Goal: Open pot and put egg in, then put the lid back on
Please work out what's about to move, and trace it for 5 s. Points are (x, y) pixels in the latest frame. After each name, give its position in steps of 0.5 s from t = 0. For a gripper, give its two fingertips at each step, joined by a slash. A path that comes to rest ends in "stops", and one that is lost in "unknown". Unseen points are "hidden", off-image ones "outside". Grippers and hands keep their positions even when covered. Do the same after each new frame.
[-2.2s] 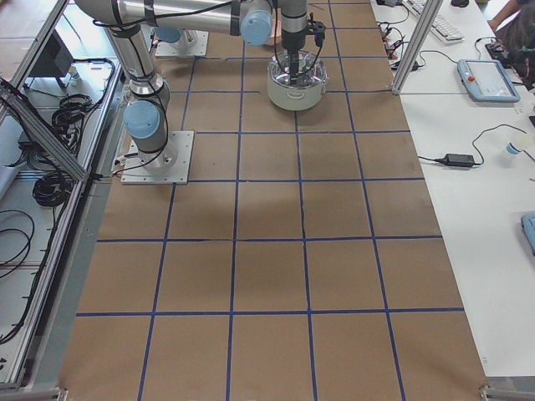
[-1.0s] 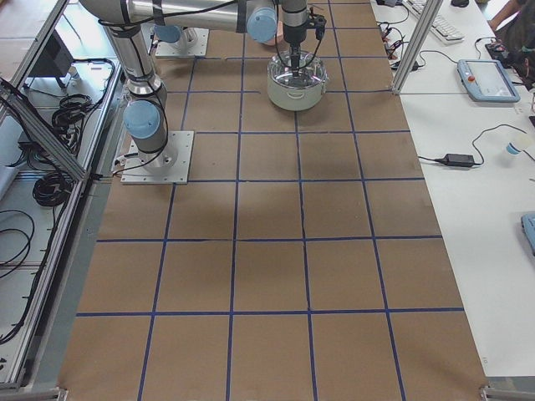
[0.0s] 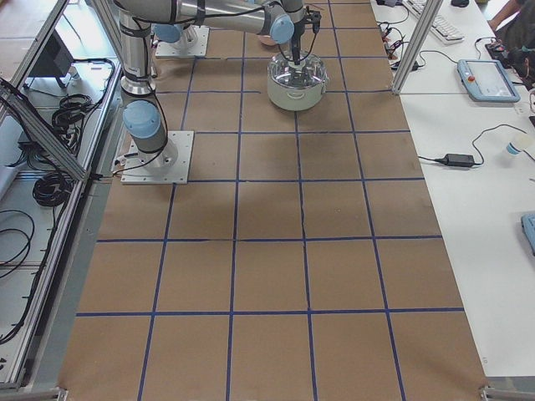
glass pot lid: (298, 70) (298, 70) (298, 70) (299, 68) (302, 73) (306, 80) (307, 91) (306, 93) (306, 95) stops
robot's left gripper: outside outside outside outside outside outside outside outside/(263, 6) (263, 12)/(263, 22) (266, 20)/(266, 30) (265, 25)/(265, 34)
robot's right gripper: (297, 49)/(297, 64) (297, 51)/(297, 65) (297, 56)/(297, 64) (300, 54)/(300, 62) (306, 57)/(306, 65) (308, 64)/(308, 73) (307, 76)/(308, 85) (306, 77)/(308, 87) (306, 76)/(308, 86) (306, 79)/(307, 89) (301, 79)/(302, 90)

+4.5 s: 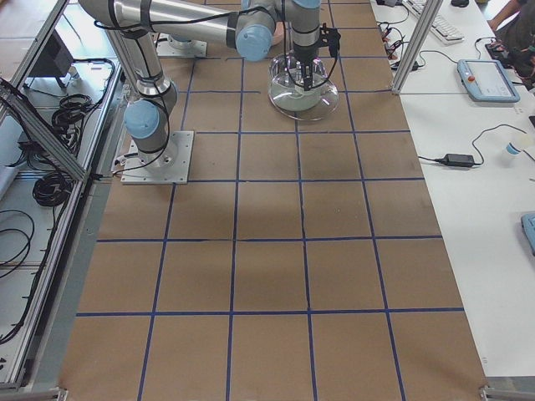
robot's left gripper: (266, 20)/(266, 30) (265, 25)/(265, 34) (266, 26)/(265, 35) (268, 27)/(268, 36) (270, 27)/(269, 37) (269, 29)/(269, 38) (268, 32)/(268, 39) (268, 33)/(268, 39) (269, 31)/(269, 37) (270, 27)/(270, 34) (276, 17)/(276, 24)

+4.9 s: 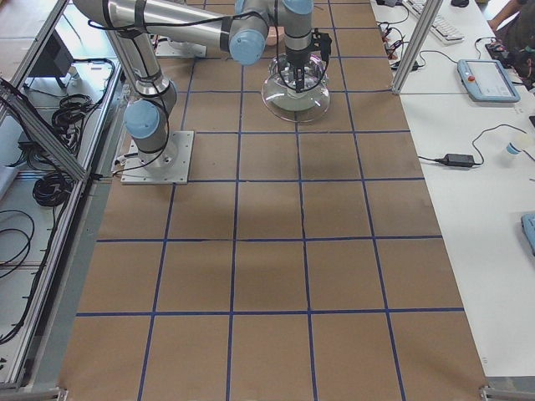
glass pot lid: (296, 98) (296, 97) (295, 97) (295, 96) (294, 92) (293, 87) (295, 78) (298, 68) stops
robot's left gripper: (274, 20)/(274, 26) (290, 15)/(290, 22) (305, 49)/(303, 57) (303, 65)/(299, 73) (302, 60)/(296, 72) (285, 26)/(280, 38) outside outside stops
robot's right gripper: (298, 81)/(299, 91) (298, 80)/(299, 91) (298, 79)/(299, 90) (297, 79)/(298, 90) (296, 81)/(297, 92) (296, 70)/(296, 80) (295, 61)/(294, 70) (298, 53)/(297, 61) (303, 50)/(301, 58) stops

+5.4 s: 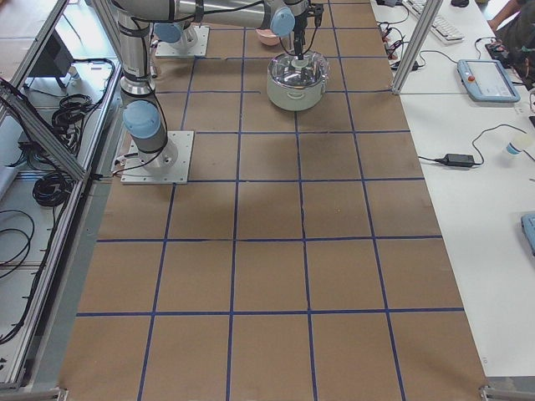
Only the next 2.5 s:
robot's right gripper: (302, 47)/(301, 59) (303, 46)/(303, 60) (310, 49)/(310, 63) (307, 59)/(308, 75) (299, 61)/(300, 77) (299, 60)/(300, 76)

